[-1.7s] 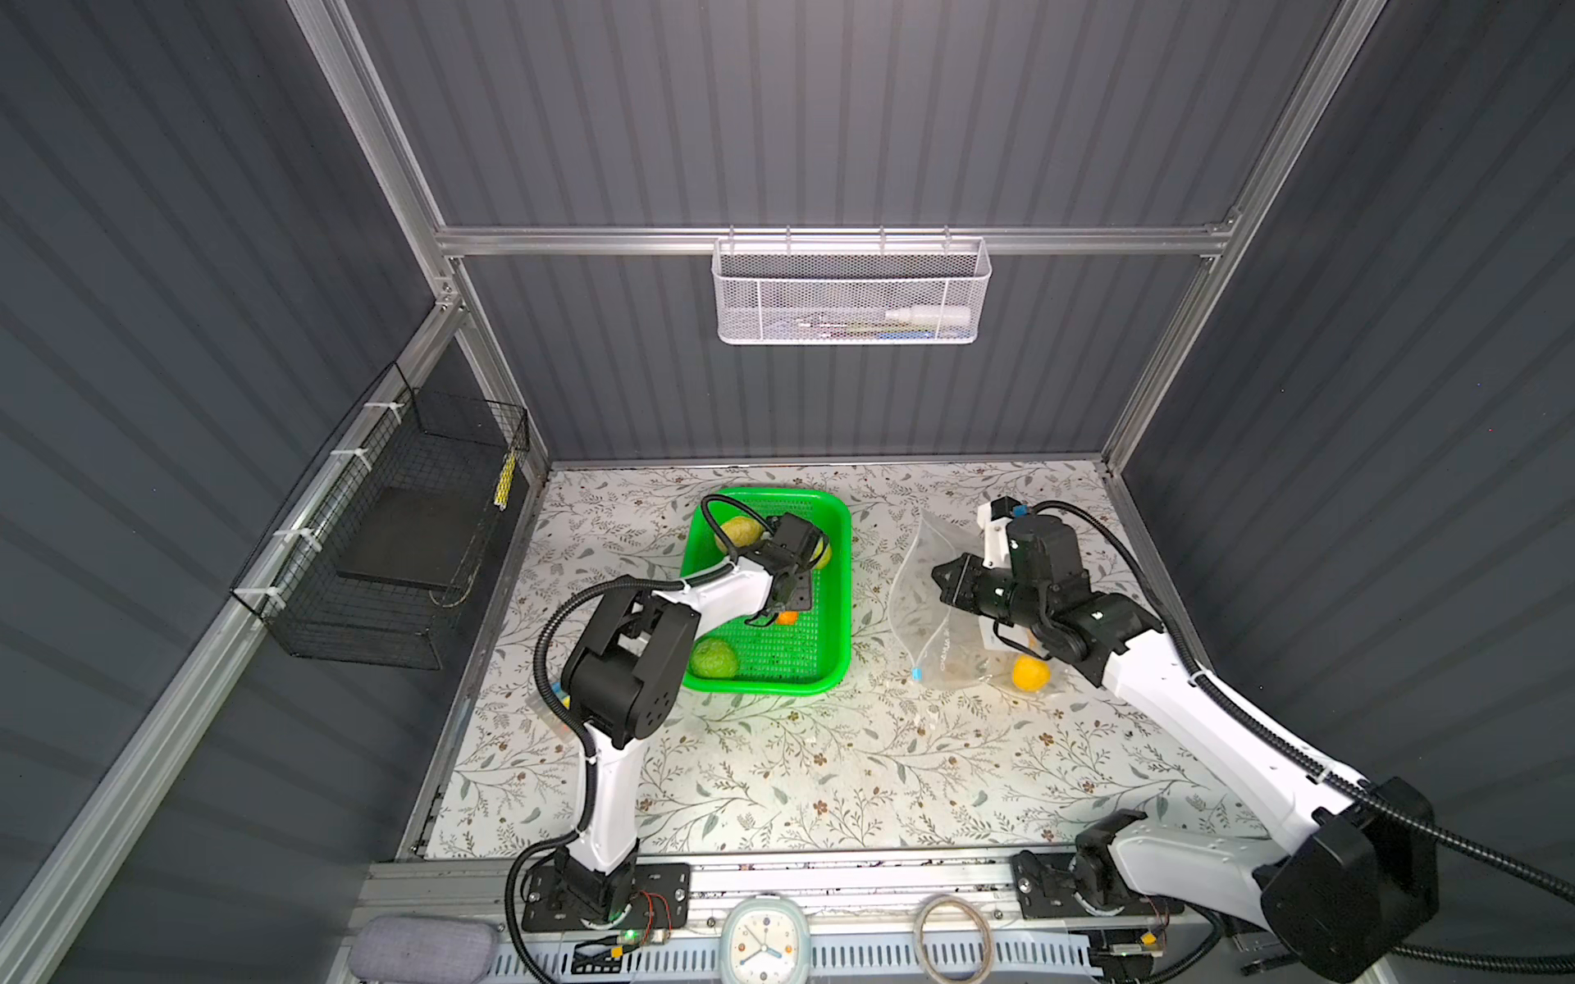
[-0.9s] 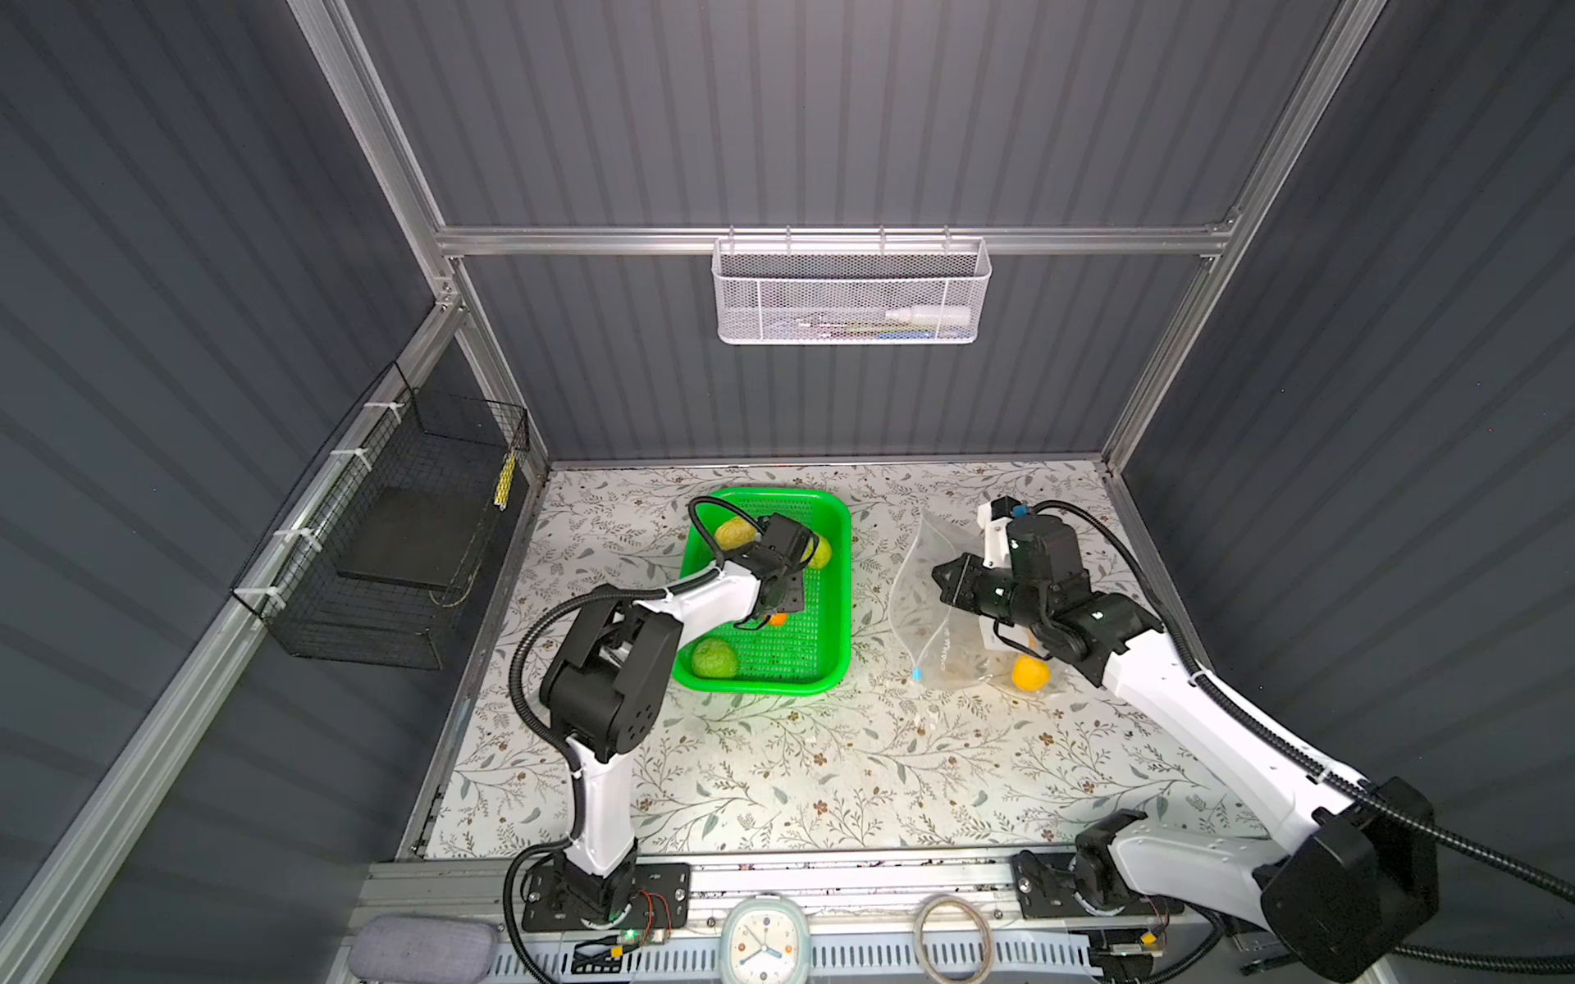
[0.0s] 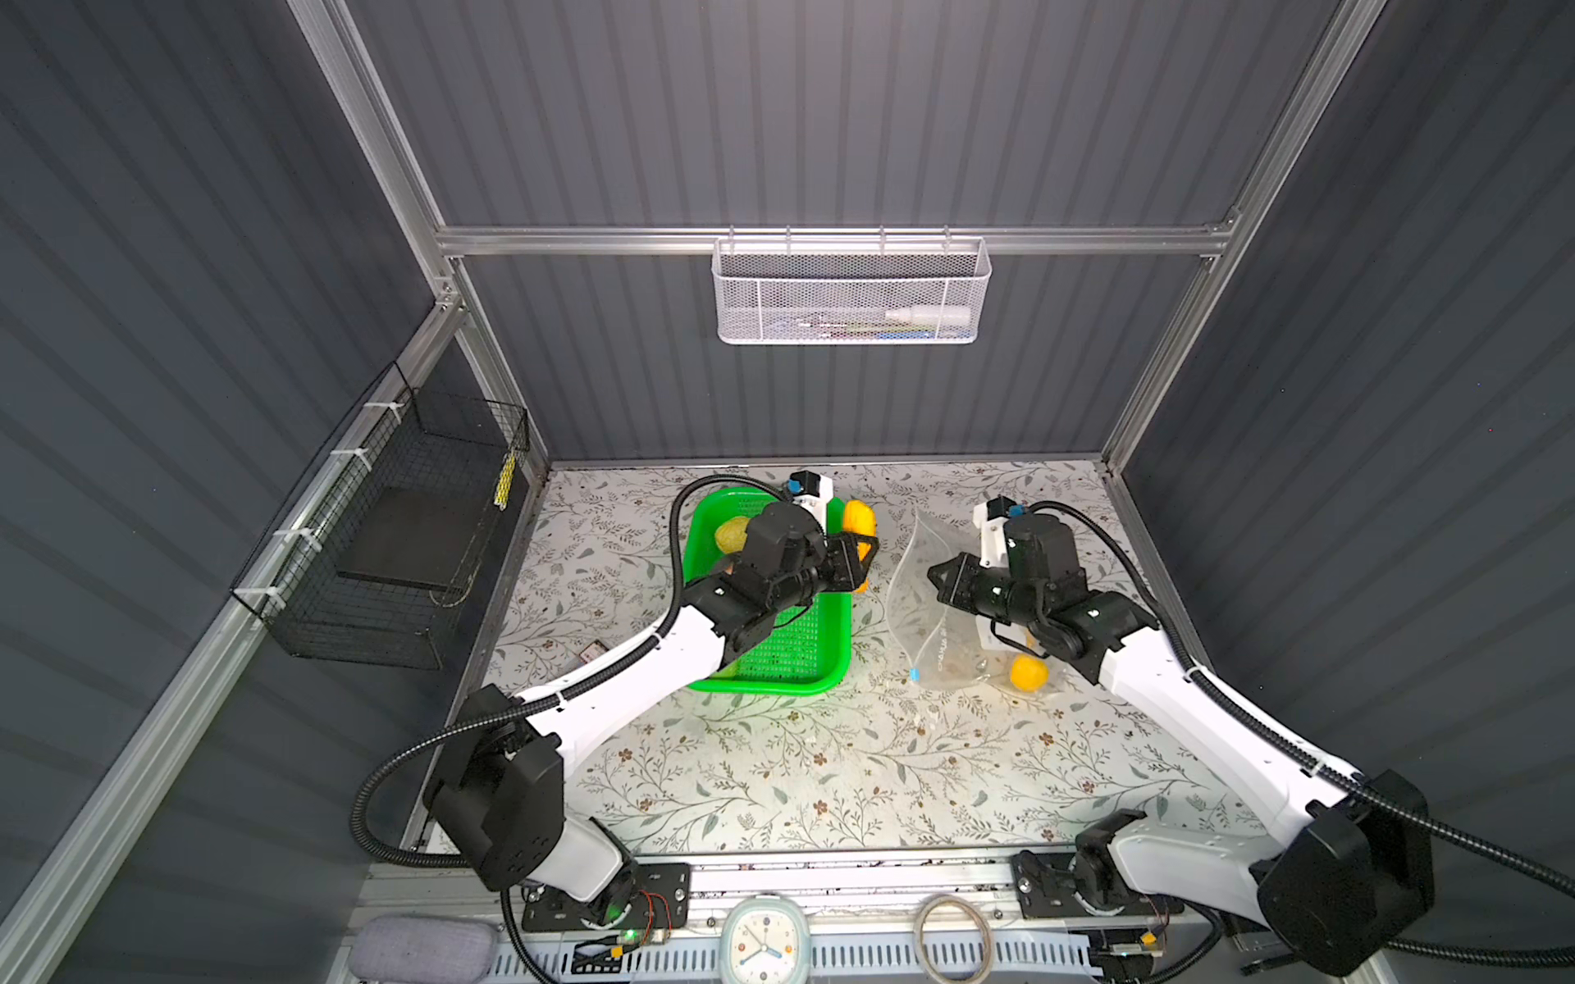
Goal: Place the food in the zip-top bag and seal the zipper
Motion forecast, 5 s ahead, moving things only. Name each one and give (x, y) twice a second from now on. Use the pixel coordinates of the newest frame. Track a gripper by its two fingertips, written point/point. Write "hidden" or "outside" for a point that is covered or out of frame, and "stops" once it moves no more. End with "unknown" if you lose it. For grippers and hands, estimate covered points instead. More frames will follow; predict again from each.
long yellow-orange fruit: (859, 544) (884, 555) (903, 568) (956, 626) (987, 654) stops
green oval fruit: (714, 659) hidden hidden hidden hidden (714, 659) (714, 659) (714, 659) (716, 659) (748, 662) (753, 662)
round orange: (1029, 672) (1012, 670) (998, 669) (997, 669) (1002, 673) stops
robot's left gripper: (854, 545)/(875, 543) (899, 551)/(918, 554) (903, 570)/(924, 573) (892, 587)/(922, 591) (882, 589)/(917, 593) (863, 546)/(910, 549) (740, 571)/(805, 565) (699, 624)/(764, 625) (693, 651)/(755, 653) (726, 650)/(787, 646) (727, 654)/(787, 650)

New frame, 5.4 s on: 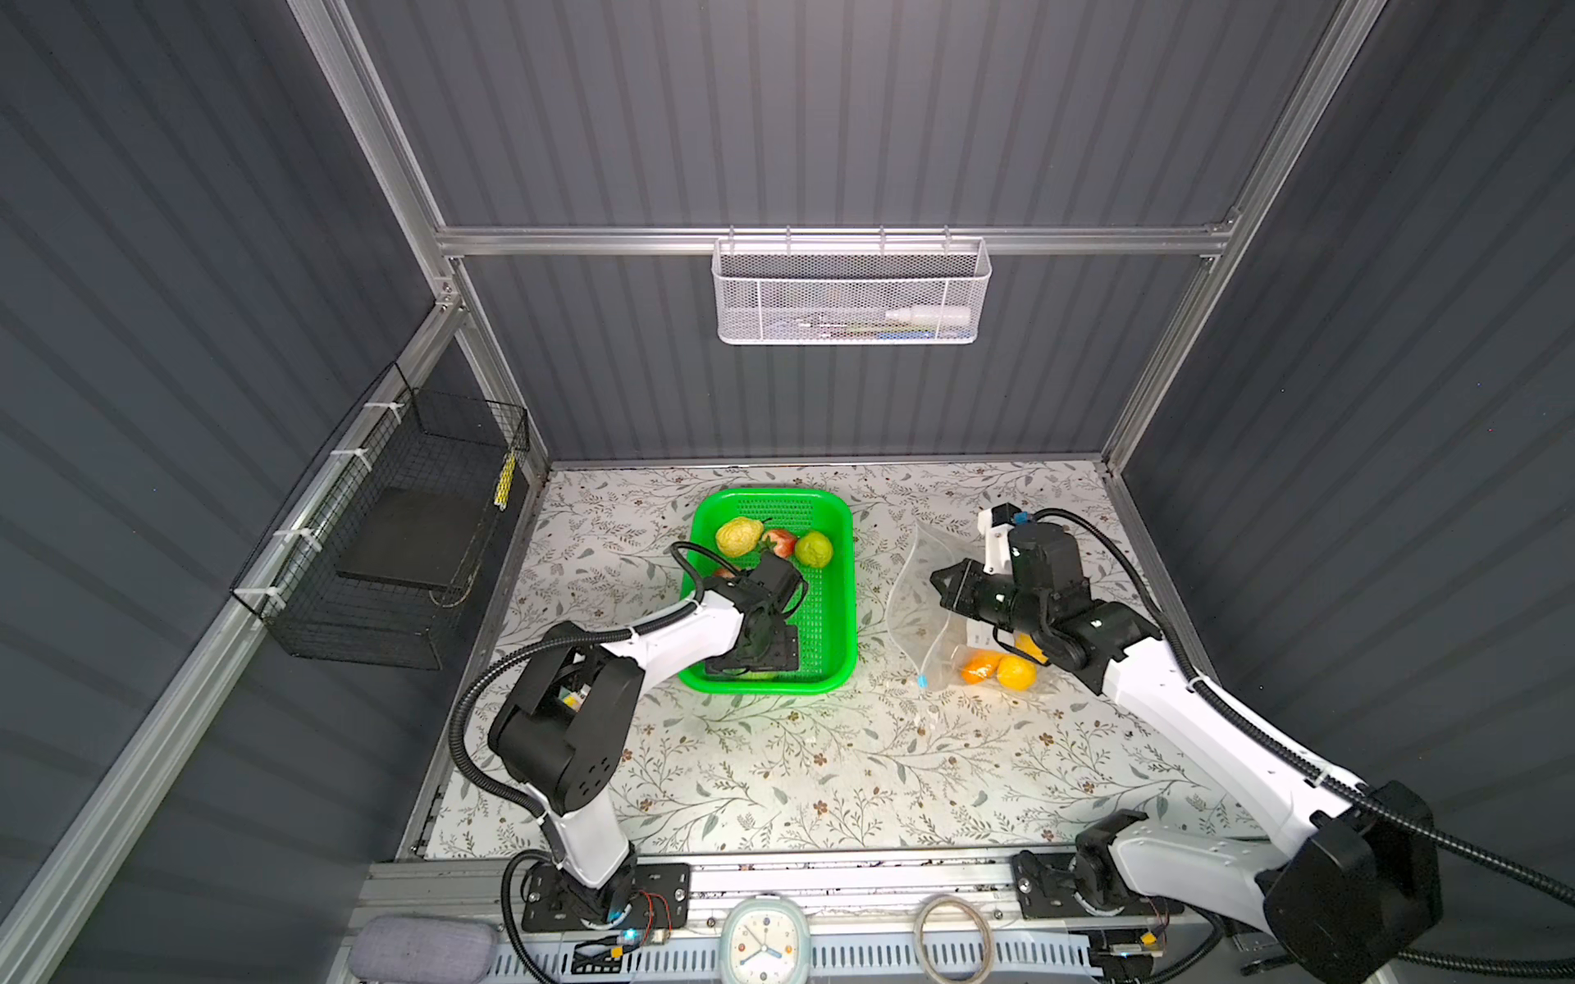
green oval fruit: (756, 659) (756, 659) (806, 613) (858, 579) (906, 592) (908, 600) (923, 632) (951, 632) (966, 632) (961, 632) (953, 632)
robot's left gripper: (728, 661)/(784, 659) (736, 660)/(775, 660) (772, 598)/(810, 594) (856, 570)/(890, 572) (903, 578)/(935, 583) (896, 593)/(929, 597) (880, 601)/(925, 603) (879, 600)/(933, 603) (881, 560)/(937, 563) (794, 532)/(850, 524) (724, 575)/(781, 565)

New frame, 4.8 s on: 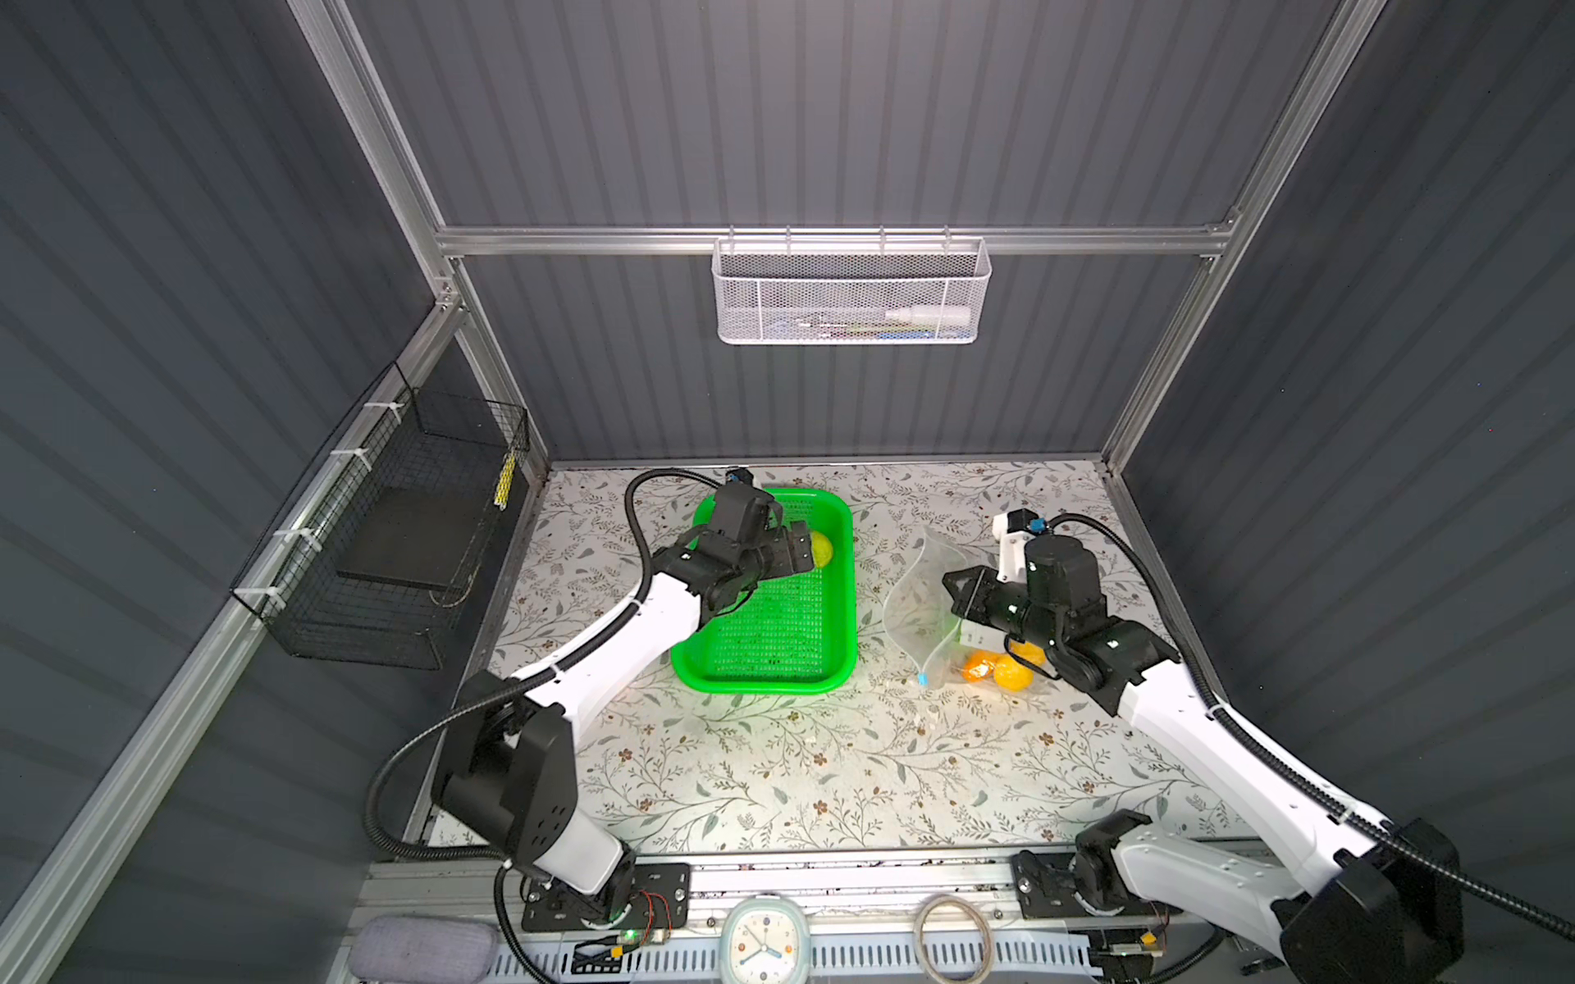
robot's left gripper: (747, 551)/(806, 539) (713, 568)/(770, 559) (711, 585)/(765, 580) (719, 580)/(765, 577) (730, 577)/(762, 575) (732, 576)/(765, 574) (803, 562)/(839, 564) (891, 578)/(925, 579) (937, 596)/(968, 598) (921, 606)/(954, 606) (908, 607)/(944, 608)

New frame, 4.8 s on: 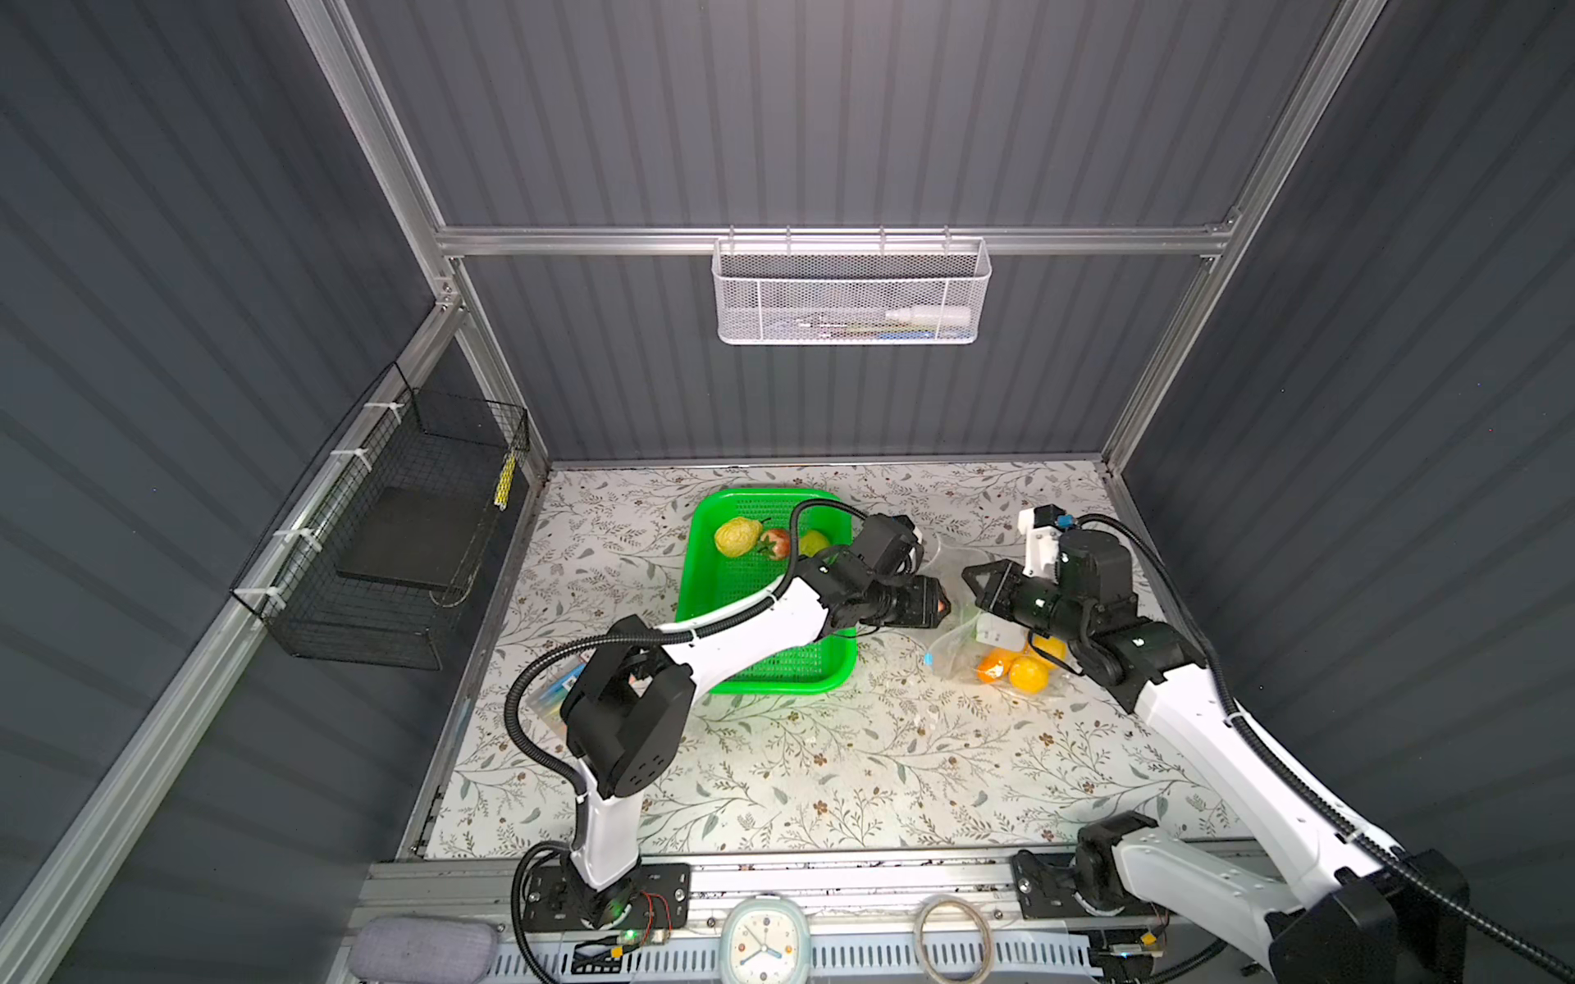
red fruit with green leaves: (935, 605) (950, 633) (969, 654) stops
robot's left gripper: (914, 609)/(948, 609) (899, 604)/(944, 606) (903, 585)/(962, 587) (862, 531)/(918, 526) (745, 502)/(803, 491) (717, 526)/(772, 517) (727, 522)/(780, 527) (731, 523)/(780, 533) (734, 544)/(782, 549) (728, 546)/(768, 550) (725, 560)/(762, 564)

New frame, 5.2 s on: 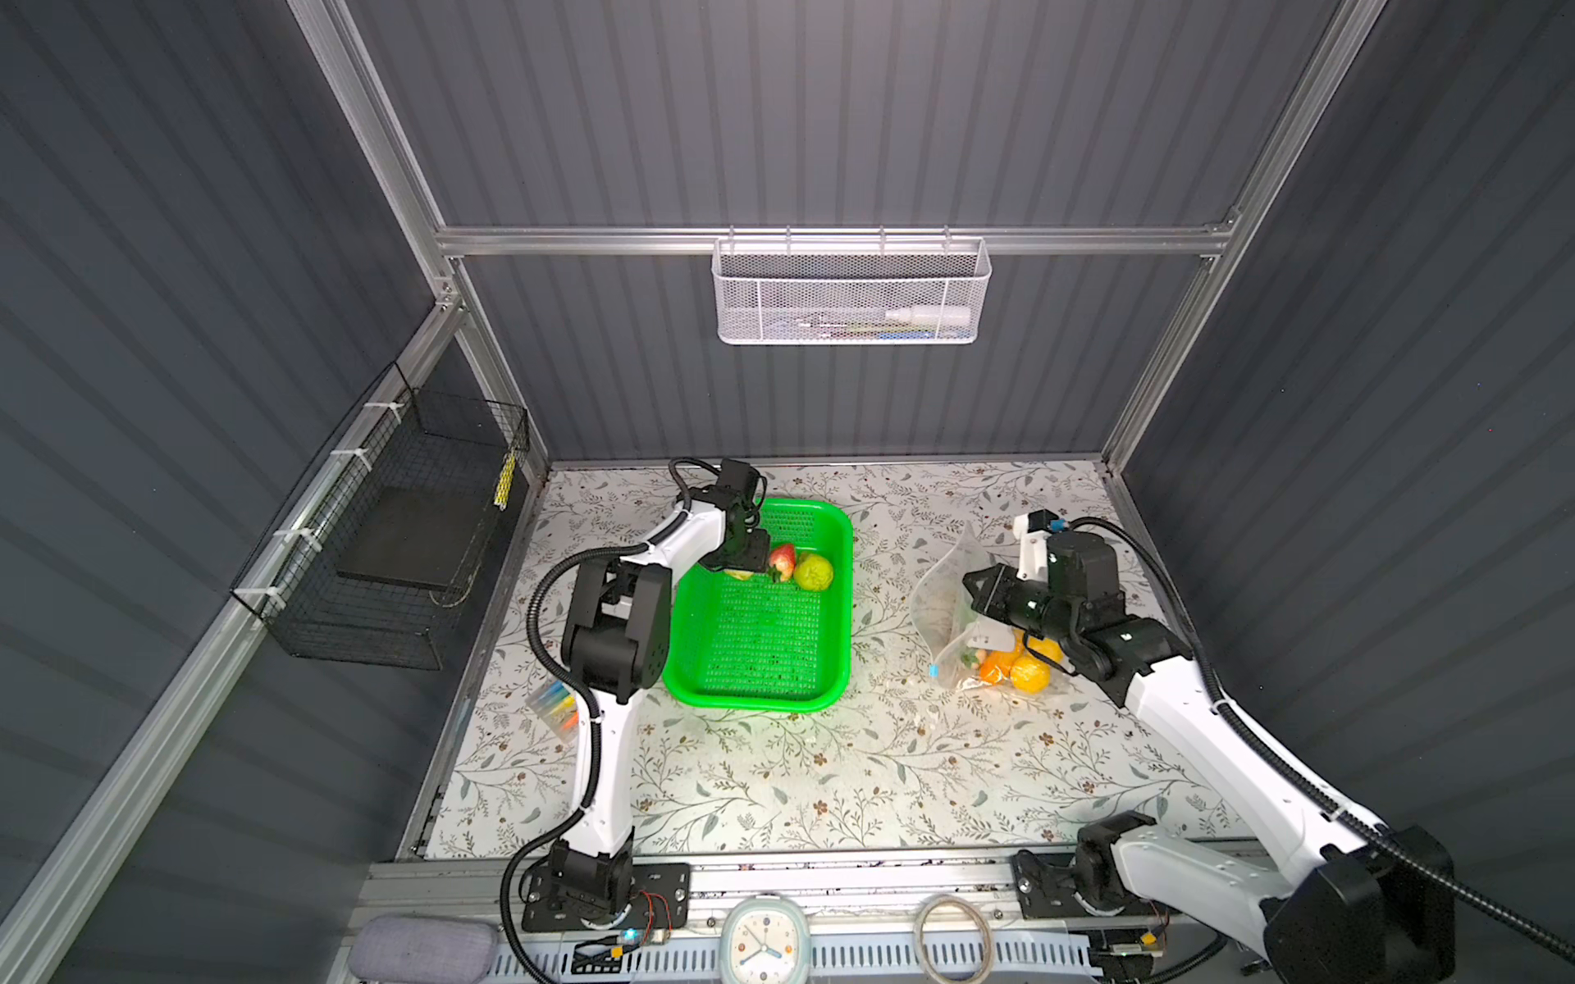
pale yellow fruit: (741, 561) (743, 533) hidden hidden (940, 571) (936, 579) (928, 592) (931, 609) (941, 628) stops
robot's left gripper: (727, 560)/(760, 564) (730, 536)/(763, 537) (787, 515)/(820, 519) (876, 530)/(905, 536) (935, 577)/(963, 583) (923, 597)/(954, 603) (914, 599)/(951, 609) (902, 606)/(945, 618) (906, 601)/(957, 615) (892, 544)/(949, 556) (800, 517)/(854, 535)

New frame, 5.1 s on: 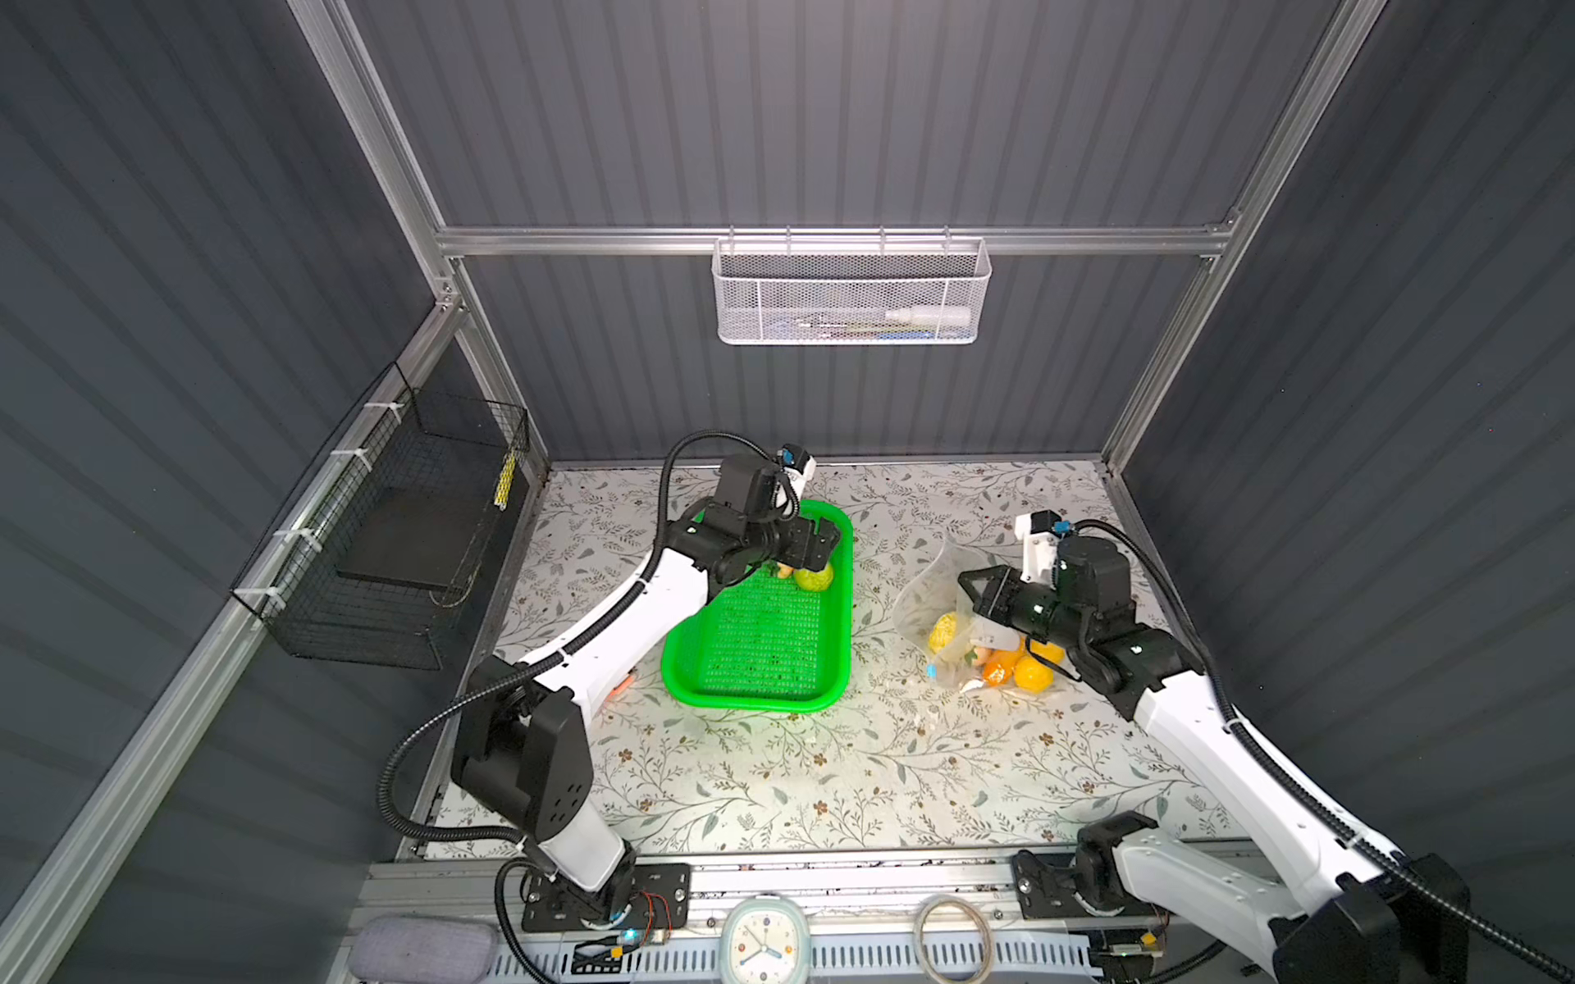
red fruit with green leaves: (785, 561) hidden hidden hidden hidden hidden (827, 518) (889, 533) (911, 559) (935, 590) (938, 595)
robot's left gripper: (785, 518)/(835, 536) (763, 544)/(802, 557) (763, 545)/(797, 555) (764, 554)/(796, 564) (770, 558)/(795, 565) (771, 548)/(793, 555) (794, 496)/(818, 499) (876, 539)/(900, 542) (919, 579)/(943, 585) (921, 599)/(947, 603) (918, 603)/(951, 607)

